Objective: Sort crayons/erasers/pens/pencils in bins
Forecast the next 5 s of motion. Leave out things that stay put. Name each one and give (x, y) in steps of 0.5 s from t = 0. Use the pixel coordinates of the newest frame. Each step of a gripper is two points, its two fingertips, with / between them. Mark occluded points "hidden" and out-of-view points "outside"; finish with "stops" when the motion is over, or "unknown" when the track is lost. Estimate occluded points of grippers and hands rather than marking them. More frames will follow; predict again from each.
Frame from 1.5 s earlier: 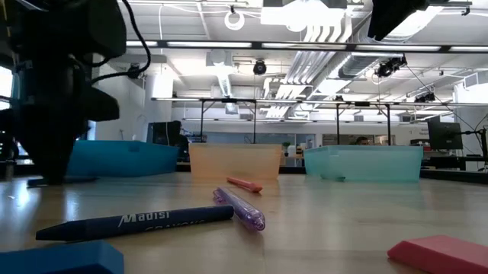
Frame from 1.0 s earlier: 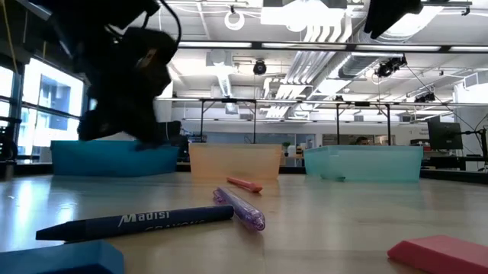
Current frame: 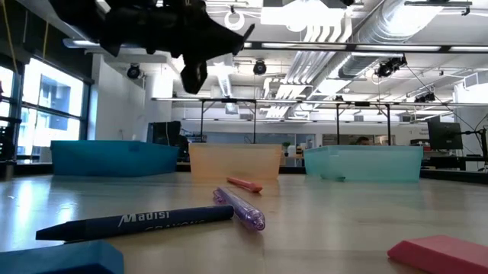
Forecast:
dark pen: (245, 37) (247, 25) (250, 12) (252, 2) (255, 10) (288, 34) (321, 71) (344, 112) (358, 136) hidden hidden
robot's left gripper: (243, 46)/(243, 43) (248, 20)/(248, 18) (253, 3)/(253, 1) (255, 3)/(255, 1) (255, 13)/(254, 9) (250, 51)/(249, 38) (243, 73)/(245, 63) (236, 88)/(240, 78) (215, 115)/(221, 107) (195, 131)/(200, 125) (186, 136)/(192, 131)
robot's right gripper: outside outside outside outside outside (280, 30)/(280, 31) (325, 51)/(325, 51) (346, 105)/(346, 105) (360, 146)/(360, 146) (362, 147)/(363, 148) (358, 145)/(367, 147)

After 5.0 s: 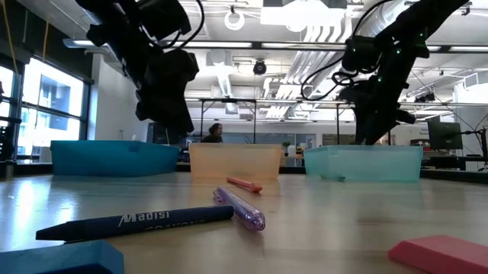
robot's left gripper: (186, 136)/(192, 131) (173, 143)/(177, 140) (168, 147)/(170, 145) (164, 150)/(164, 148) (154, 153)/(156, 150) (114, 160)/(121, 157) (111, 160)/(118, 158) (125, 159)/(130, 157) (127, 159)/(131, 157) (131, 158)/(134, 156) (132, 158)/(134, 156)
robot's right gripper: (358, 145)/(367, 147) (320, 91)/(327, 97) (306, 50)/(313, 58) (290, 50)/(298, 59) (289, 45)/(298, 53) (311, 53)/(325, 64) (350, 29)/(365, 46) outside/(358, 34) outside outside (364, 23)/(402, 49)

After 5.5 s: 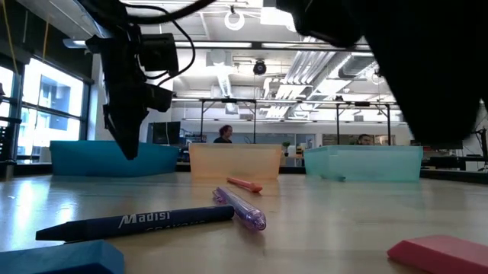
pink eraser: (445, 256) (445, 256) (456, 257) (471, 260) (418, 253) (271, 165) (233, 97) (247, 85) (247, 103) (243, 126) hidden
robot's left gripper: (131, 158)/(134, 156) (128, 154)/(130, 149) (121, 121)/(122, 113) (106, 97)/(106, 87) (106, 95)/(106, 85) (102, 96)/(101, 86) (99, 97)/(96, 88) (97, 98)/(94, 89) (97, 98)/(97, 88) (107, 96)/(110, 85) (110, 97)/(114, 88)
robot's right gripper: (451, 133)/outside (449, 269)/outside outside outside (459, 251)/(482, 251) (241, 165)/(263, 173) (221, 81)/(232, 87) (243, 77)/(250, 79) (243, 103)/(247, 104) (239, 123)/(242, 123) (238, 149)/(241, 150)

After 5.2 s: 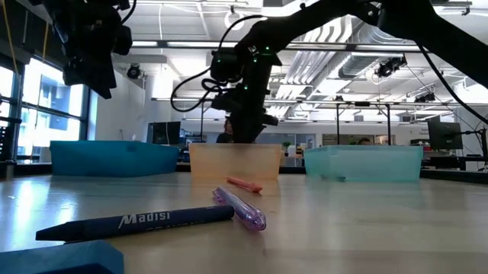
robot's left gripper: (110, 97)/(114, 88) (109, 97)/(113, 87) (127, 87)/(127, 73) (152, 78)/(150, 64) (163, 46)/(157, 30) (152, 32)/(140, 13) (170, 42)/(155, 25) (195, 63)/(180, 49) (234, 39)/(228, 26) (257, 69)/(245, 65) (274, 110)/(256, 113)
robot's right gripper: (238, 151)/(242, 152) (246, 137)/(255, 138) (259, 86)/(266, 87) (281, 63)/(287, 65) (284, 52)/(293, 53) (293, 49)/(303, 50) (292, 45)/(300, 45) (309, 19)/(316, 20) (342, 37)/(347, 39) (353, 49)/(359, 51) (351, 47)/(357, 50)

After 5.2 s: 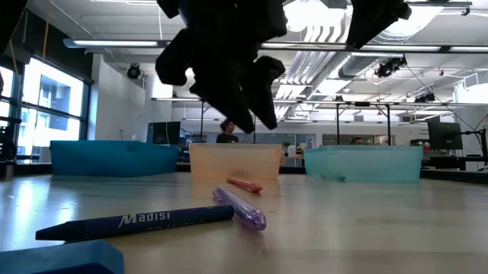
red pen: (245, 184) (245, 184) (245, 184) (233, 184) (219, 184) (210, 181) (239, 150) (289, 101) (340, 53) hidden hidden
robot's left gripper: (272, 125)/(252, 128) (267, 162)/(243, 169) (266, 182)/(239, 190) (251, 197)/(234, 200) (240, 201)/(237, 201) (241, 196)/(240, 196) (259, 161)/(259, 161) (324, 97)/(324, 96) (381, 13)/(381, 12) outside outside
robot's right gripper: (350, 47)/(357, 49) (349, 46)/(356, 49) (349, 46)/(356, 50) (348, 46)/(356, 49) (348, 46)/(356, 49) (348, 46)/(356, 49) (360, 21)/(367, 28) outside outside outside outside

